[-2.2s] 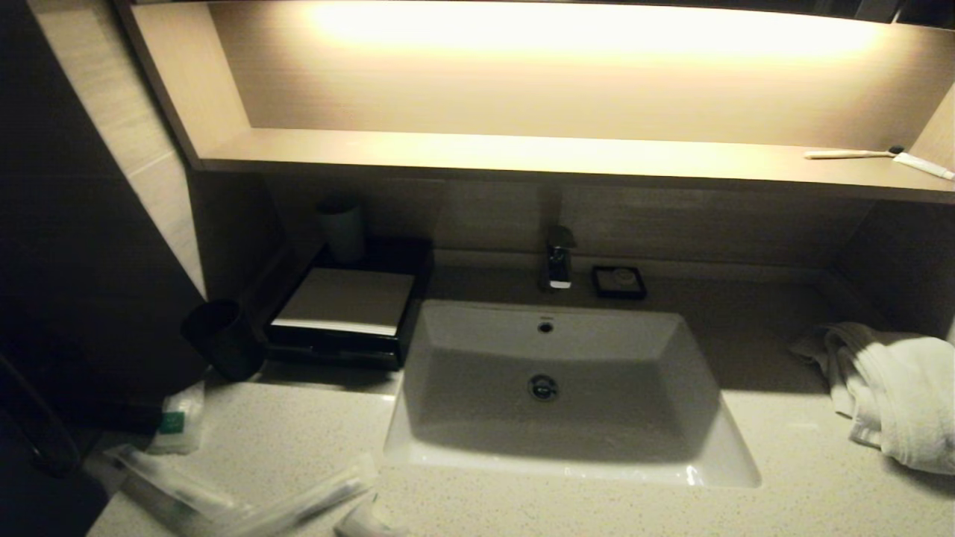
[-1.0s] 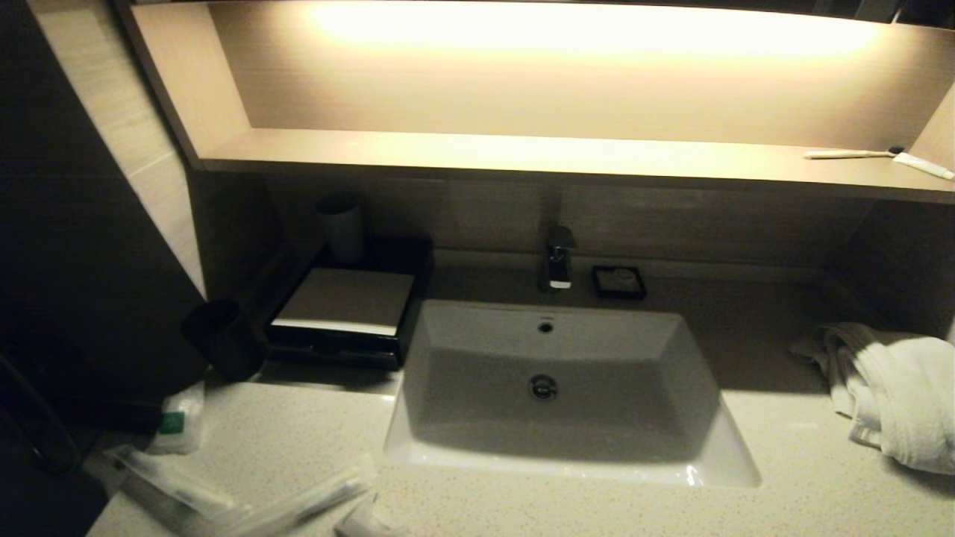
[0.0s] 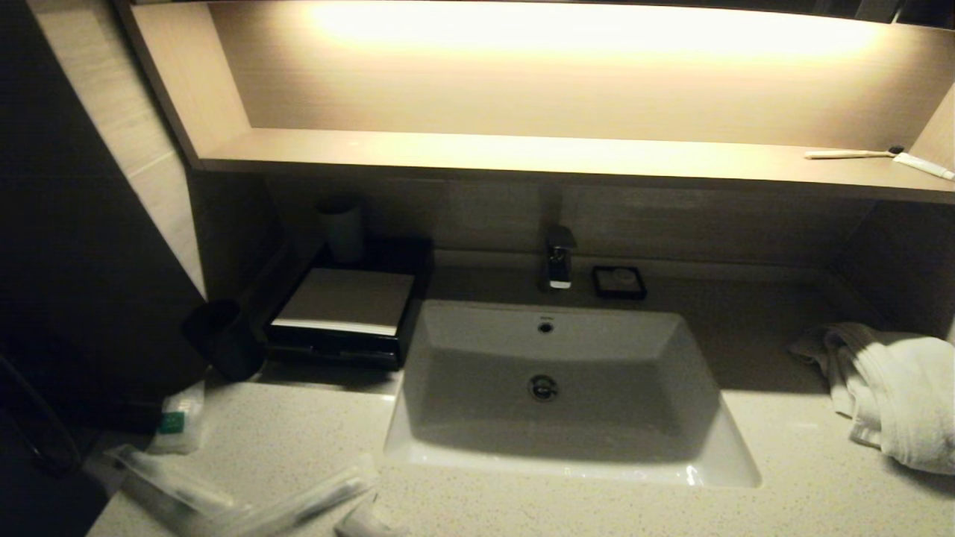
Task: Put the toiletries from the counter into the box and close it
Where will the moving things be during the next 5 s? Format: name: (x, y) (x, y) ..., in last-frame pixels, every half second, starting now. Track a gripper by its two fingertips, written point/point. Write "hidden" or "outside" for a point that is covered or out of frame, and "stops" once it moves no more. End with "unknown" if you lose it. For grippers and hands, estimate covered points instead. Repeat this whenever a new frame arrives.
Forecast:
robot's left gripper: outside outside outside outside outside outside (75, 340)/(78, 340) (110, 369)/(113, 369) (122, 404)/(124, 404) (132, 439)/(134, 439) (116, 466)/(159, 469)

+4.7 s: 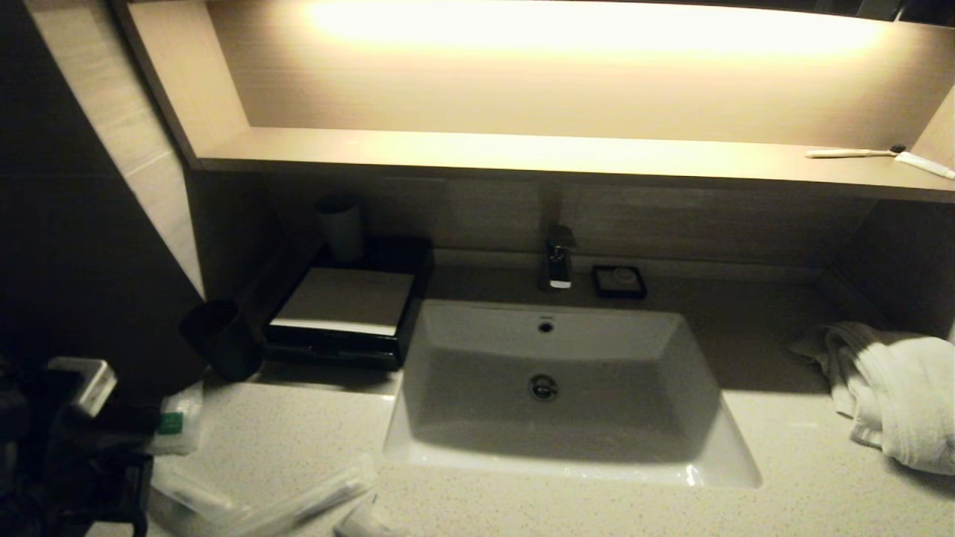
robot's left gripper: (134, 449)/(137, 449) (108, 470)/(169, 474) (123, 447)/(206, 450) (156, 420)/(238, 421) (170, 403)/(251, 403) (169, 395)/(249, 393) (170, 386)/(247, 385) (179, 389)/(254, 389) (187, 386)/(260, 385) (189, 375)/(261, 374) (192, 367)/(263, 365)

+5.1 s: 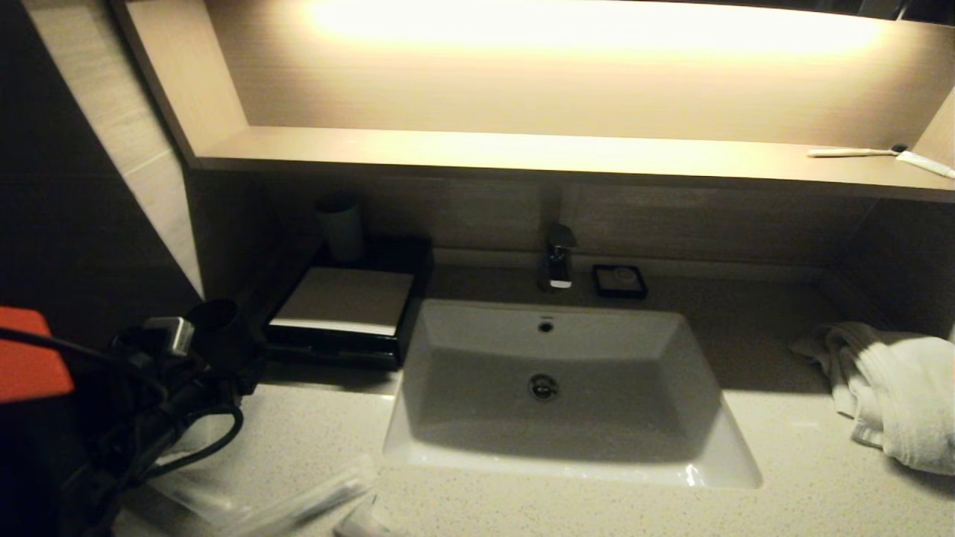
black cup: (224, 339) (224, 339) (224, 339) (224, 338) (225, 338) (225, 337) (225, 336) (223, 332) (211, 324) (203, 318) (197, 309)
robot's left gripper: (192, 366)/(263, 365) (195, 363)/(265, 361) (196, 357)/(266, 355) (199, 354)/(267, 352) (201, 352)/(268, 349) (201, 352)/(268, 348) (210, 352)/(254, 349) (209, 351)/(249, 348) (193, 341)/(235, 337) (184, 337)/(228, 333) (182, 328)/(226, 325)

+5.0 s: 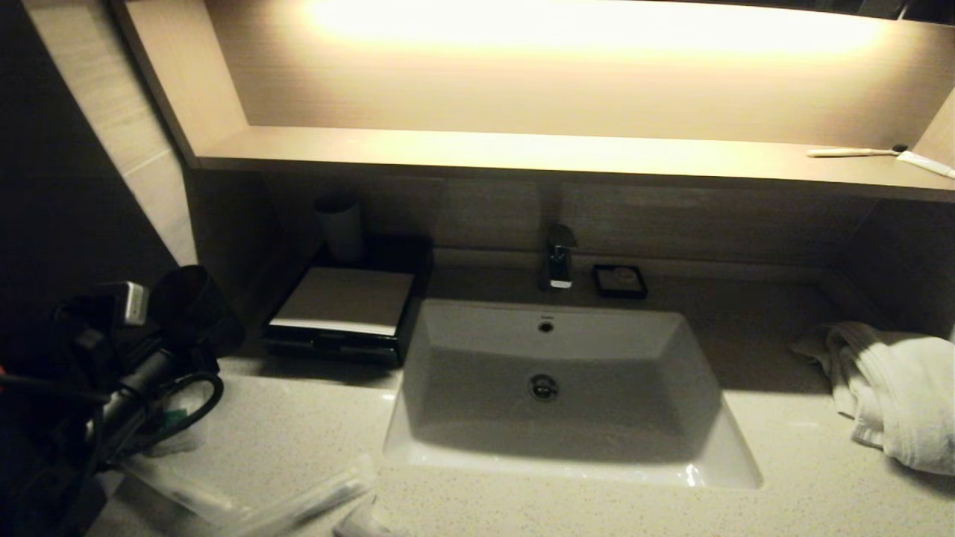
black cup: (197, 309) (215, 300) (251, 285) (290, 272) (322, 274) (345, 276) (353, 273) (358, 270) stops
robot's left gripper: (182, 328)/(226, 325) (204, 318)/(246, 314) (240, 302)/(279, 299) (274, 282)/(311, 281) (310, 283)/(346, 283) (331, 282)/(367, 284) (344, 280)/(379, 283) (349, 275)/(383, 278) (353, 269)/(386, 272) (347, 268)/(392, 273) (339, 269)/(395, 275)

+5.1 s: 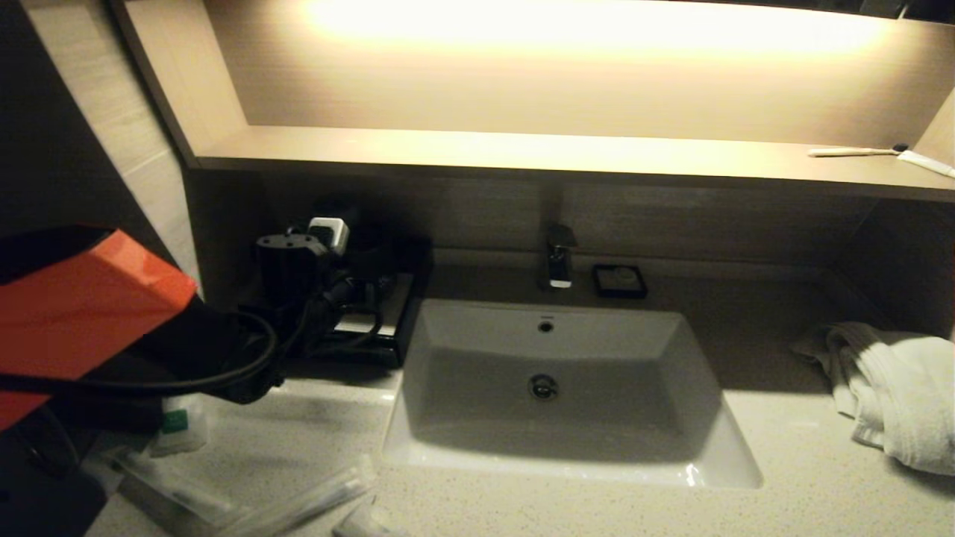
black cup: (364, 267) (361, 270) (362, 272) (363, 273) (366, 273) (368, 270) (370, 268) (370, 258) (372, 242) (379, 232) (385, 222)
robot's left gripper: (338, 270)/(395, 276) (340, 280)/(399, 286) (345, 285)/(404, 290) (348, 286)/(407, 291) (349, 284)/(407, 289) (357, 282)/(399, 285) (362, 280)/(396, 283) (361, 272)/(396, 274) (366, 258)/(400, 260) (373, 248)/(406, 250) (380, 241)/(412, 243)

